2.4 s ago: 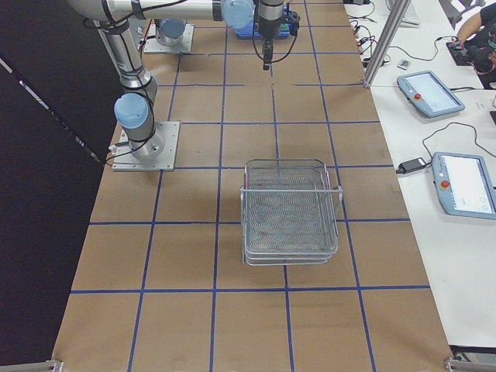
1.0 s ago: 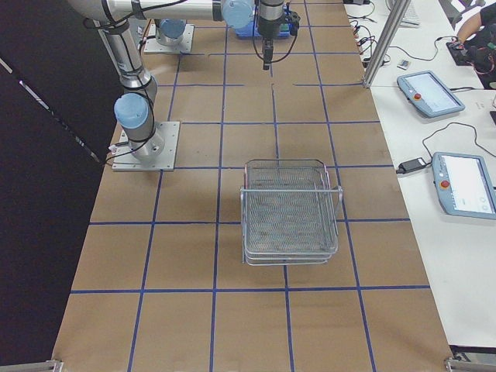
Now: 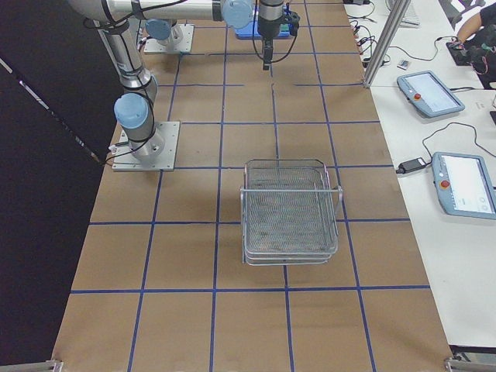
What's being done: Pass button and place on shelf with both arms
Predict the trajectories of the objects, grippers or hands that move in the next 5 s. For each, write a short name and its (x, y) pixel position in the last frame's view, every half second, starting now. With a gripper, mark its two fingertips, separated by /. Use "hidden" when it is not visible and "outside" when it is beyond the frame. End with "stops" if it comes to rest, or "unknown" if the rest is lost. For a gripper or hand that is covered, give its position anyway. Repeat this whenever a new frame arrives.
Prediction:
right gripper: (267, 70)/(267, 64) (266, 72)/(266, 65) (266, 74)/(266, 67) (266, 78)/(266, 71) (271, 94)/(271, 86) (274, 72)/(274, 64) (277, 34)/(277, 26) (277, 14)/(278, 5) (274, 11)/(275, 2) (271, 11)/(272, 2) (268, 10)/(269, 2)

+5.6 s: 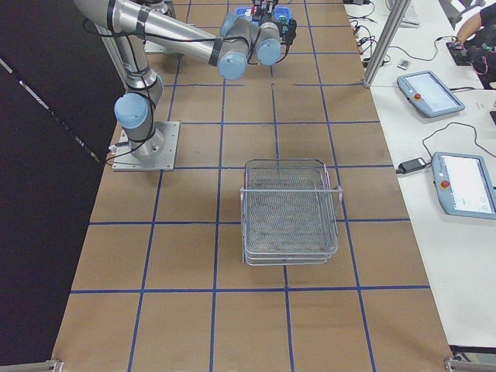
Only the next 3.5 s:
red-capped push button: (261, 5) (263, 40) (265, 75) (269, 120) (276, 162) (280, 164) (284, 167) (287, 168)
right gripper: (268, 9)/(269, 3) (270, 45)/(271, 39) (272, 82)/(273, 75) (277, 127)/(277, 120) (283, 160)/(283, 154) (283, 136)/(283, 129) (282, 111)/(282, 104) (282, 97)/(282, 89)

